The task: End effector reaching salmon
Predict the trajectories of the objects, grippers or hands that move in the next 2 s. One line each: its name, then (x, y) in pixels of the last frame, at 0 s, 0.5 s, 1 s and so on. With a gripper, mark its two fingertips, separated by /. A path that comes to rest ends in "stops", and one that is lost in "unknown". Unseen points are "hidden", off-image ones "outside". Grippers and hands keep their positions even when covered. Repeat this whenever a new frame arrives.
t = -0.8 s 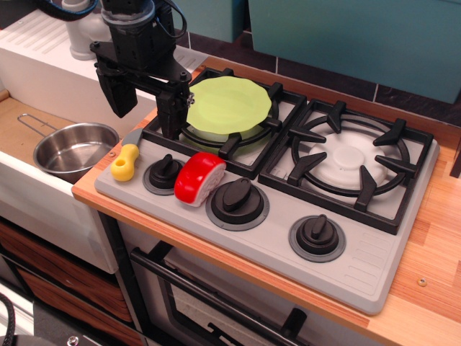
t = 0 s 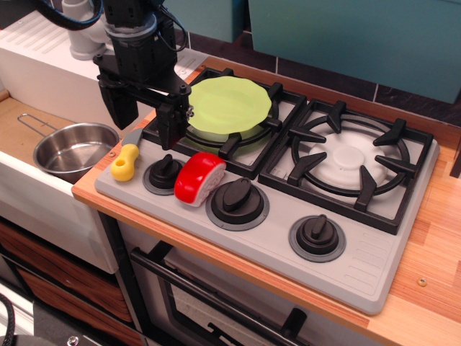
black robot gripper: (124, 127)/(169, 148) (134, 133)/(182, 154) (145, 139)/(196, 160) (153, 141)/(204, 163) (161, 141)/(210, 163)

